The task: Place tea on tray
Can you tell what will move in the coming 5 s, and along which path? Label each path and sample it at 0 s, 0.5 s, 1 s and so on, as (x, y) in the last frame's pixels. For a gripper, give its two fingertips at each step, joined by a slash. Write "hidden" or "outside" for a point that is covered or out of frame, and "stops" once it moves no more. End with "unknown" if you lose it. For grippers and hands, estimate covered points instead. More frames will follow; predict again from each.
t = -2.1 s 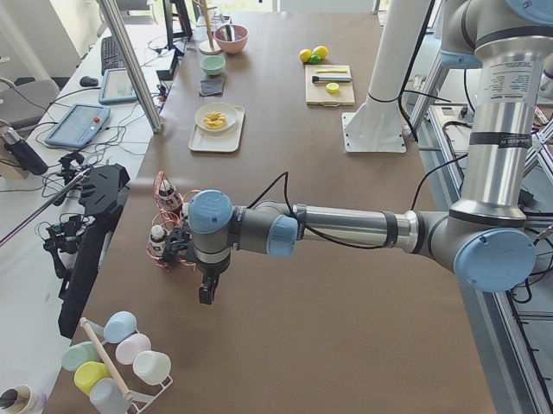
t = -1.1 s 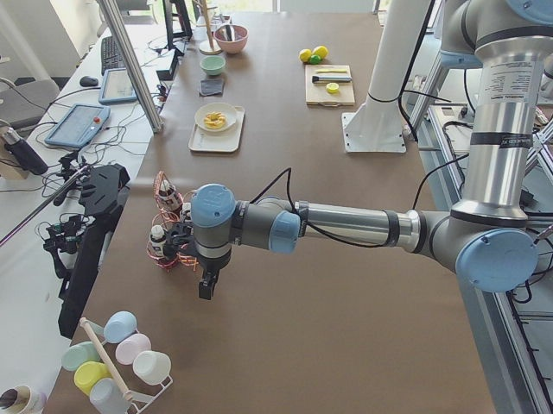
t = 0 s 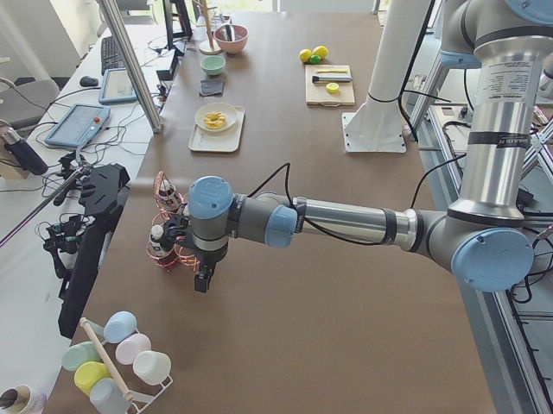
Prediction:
robot's left gripper: (205, 287)/(216, 257) (205, 286)/(216, 256) (207, 290)/(218, 260) (208, 288)/(218, 258) (206, 243)/(218, 217) (208, 190)/(220, 167) (206, 186)/(216, 164) (201, 206)/(209, 183) (190, 209)/(199, 186) (184, 214)/(194, 194) (185, 217)/(194, 197)

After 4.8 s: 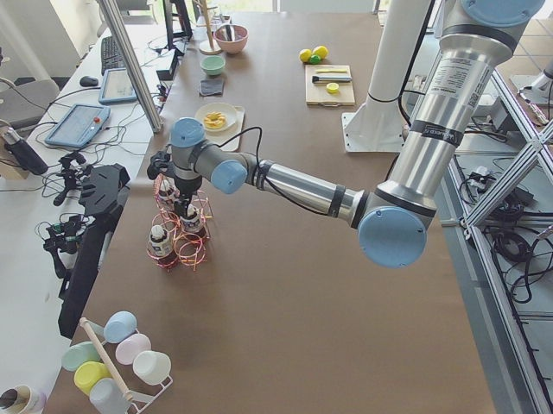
tea bottle with white cap: (193, 223) (193, 223) (193, 223) (193, 223) (192, 220) (191, 211) (189, 202) (191, 187) (201, 167) (224, 141) (247, 115)
robot's left gripper: (184, 216)/(194, 196) (185, 217)/(194, 198) (183, 218)/(193, 199) (184, 218)/(193, 201) (184, 219)/(190, 207) (182, 211)/(186, 203) (179, 198)/(183, 190) (185, 174)/(189, 166) (195, 150)/(198, 142) (227, 117)/(228, 110) (248, 93)/(248, 87)

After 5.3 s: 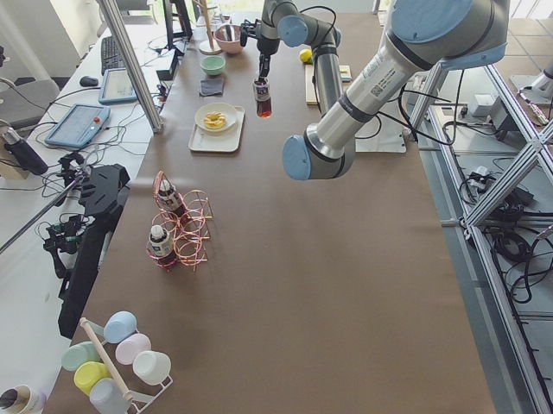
tea bottle with white cap: (263, 98) (273, 102) (283, 105) (290, 108) (289, 111) stops
robot's left gripper: (261, 83)/(261, 77) (280, 85)/(280, 80) (291, 88)/(291, 84) (290, 94)/(290, 89) (289, 97)/(289, 93) (289, 99)/(289, 93) (291, 95)/(291, 83) (281, 90)/(281, 75) (251, 99)/(256, 84) (225, 122)/(233, 105) (207, 176)/(221, 158)

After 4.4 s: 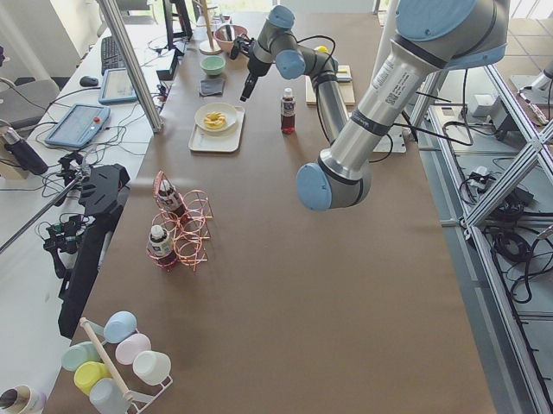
tea bottle with white cap: (288, 113) (288, 113) (288, 113) (288, 113) (288, 113) (288, 113) (288, 113) (288, 113) (285, 111) (281, 108) (276, 104)
robot's left gripper: (229, 114)/(237, 98) (211, 164)/(223, 146) (194, 211)/(211, 191) (201, 256)/(219, 232) (214, 274)/(229, 248) (220, 282)/(234, 255) (219, 284)/(233, 257) stops
robot's right gripper: outside outside (263, 15)/(263, 9) (270, 45)/(270, 38) (279, 67)/(280, 59) (289, 82)/(291, 72) (290, 93)/(292, 81) (289, 97)/(290, 86) (288, 98)/(289, 89) (287, 96)/(288, 91) (274, 85)/(275, 81)

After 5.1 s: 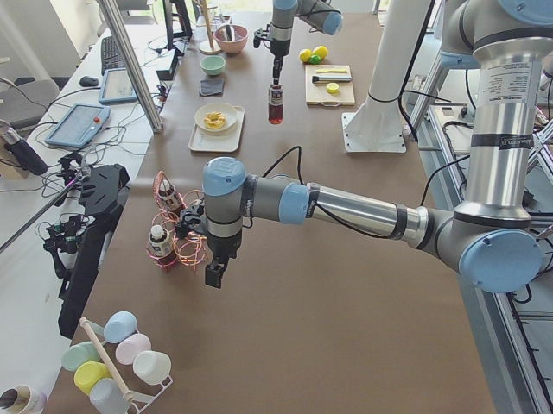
tea bottle with white cap: (276, 103) (250, 109) (224, 114) (215, 119) (217, 123) (218, 126) stops
robot's left gripper: (217, 286)/(232, 259) (211, 287)/(227, 260) (198, 296)/(215, 269) (197, 297)/(213, 270) (197, 297)/(213, 270) (197, 299)/(214, 272) (197, 298)/(213, 271) (196, 296)/(213, 269) (196, 297)/(213, 270) (201, 295)/(216, 267) (212, 296)/(223, 266)
robot's right gripper: (271, 84)/(272, 80) (236, 88)/(238, 84) (212, 97)/(214, 92) (210, 104)/(213, 100) (214, 109)/(216, 104) (215, 110)/(217, 105) (213, 112)/(218, 102) (219, 102)/(226, 89) (235, 68)/(241, 54) (249, 37)/(250, 24) (253, 28)/(253, 18)

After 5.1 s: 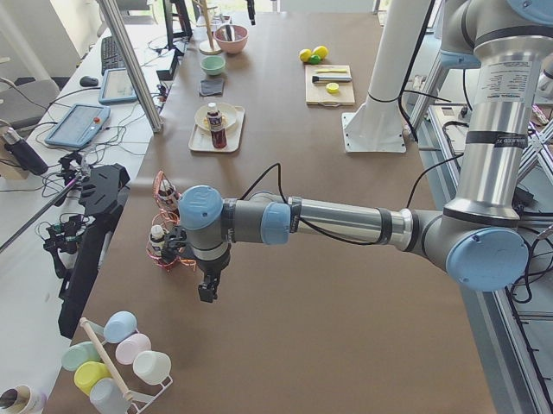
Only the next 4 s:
robot's left gripper: (213, 297)/(224, 266) (224, 306)/(234, 275) (228, 310)/(237, 278) (227, 310)/(237, 278) (227, 310)/(236, 278) (224, 308)/(234, 276) stops
robot's right gripper: (253, 27)/(253, 17) (262, 20)/(262, 12) (267, 16)/(268, 8) (270, 12)/(270, 5) (266, 7)/outside stops

